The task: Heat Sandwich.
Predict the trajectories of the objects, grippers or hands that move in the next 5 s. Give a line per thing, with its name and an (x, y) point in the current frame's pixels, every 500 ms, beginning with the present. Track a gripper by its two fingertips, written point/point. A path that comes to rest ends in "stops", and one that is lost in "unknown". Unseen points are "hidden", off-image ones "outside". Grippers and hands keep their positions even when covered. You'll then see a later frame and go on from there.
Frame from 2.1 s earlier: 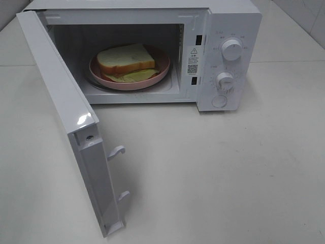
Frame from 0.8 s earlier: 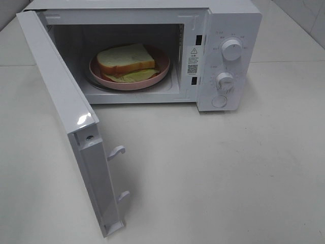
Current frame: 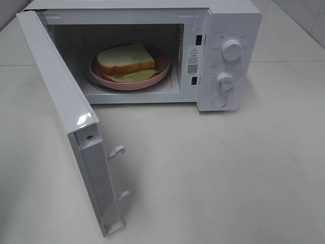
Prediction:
white microwave door: (66, 111) (66, 111) (66, 111) (66, 111) (73, 108) (107, 87) (120, 72) (121, 69) (121, 66) stops
left gripper: outside outside outside outside (45, 85)/(48, 90) (80, 78)/(84, 82) (113, 66)/(118, 69) (138, 48)/(142, 52) (164, 45)/(169, 48) (176, 45)/(181, 48) (177, 46)/(182, 49)

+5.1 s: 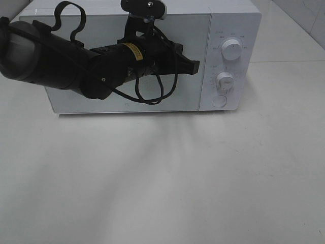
left gripper: (177, 46)/(182, 49) (168, 65)/(175, 68) (160, 83)/(168, 87) (147, 106)/(156, 110) (74, 93)/(84, 96) outside outside outside outside outside outside

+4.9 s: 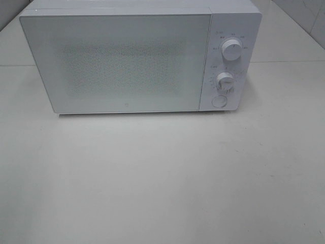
right gripper: outside outside outside outside outside outside outside outside (290, 55)/(313, 48) (264, 70)/(293, 69) (240, 85)/(273, 88)

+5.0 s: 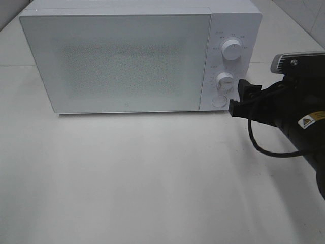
right gripper: (241, 84)/(274, 86) (230, 102)/(266, 103) (225, 99)/(260, 100) (215, 91)/(247, 91) (211, 84)/(241, 84) (209, 80)/(238, 81) (211, 80)/(237, 81) (214, 80)/(235, 81) (217, 79)/(233, 83) (220, 76)/(230, 86) (223, 73)/(227, 90)

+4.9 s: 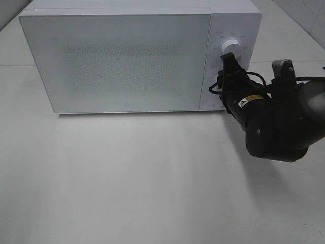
right gripper: (223, 73)/(227, 89) (226, 72)/(224, 90) (226, 72)/(223, 90) (227, 71)/(223, 91) (227, 67)/(223, 96) (231, 64)/(226, 99) (233, 75)/(230, 109) (224, 92)/(220, 120) (215, 109)/(210, 130) (261, 124)/(261, 141) (307, 138)/(313, 153)

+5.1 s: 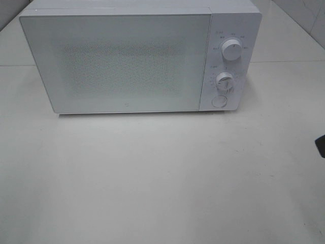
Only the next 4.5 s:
right gripper: (316, 141)/(323, 155) outside outside outside outside outside outside outside (299, 49)/(304, 41) (276, 59)/(282, 51)

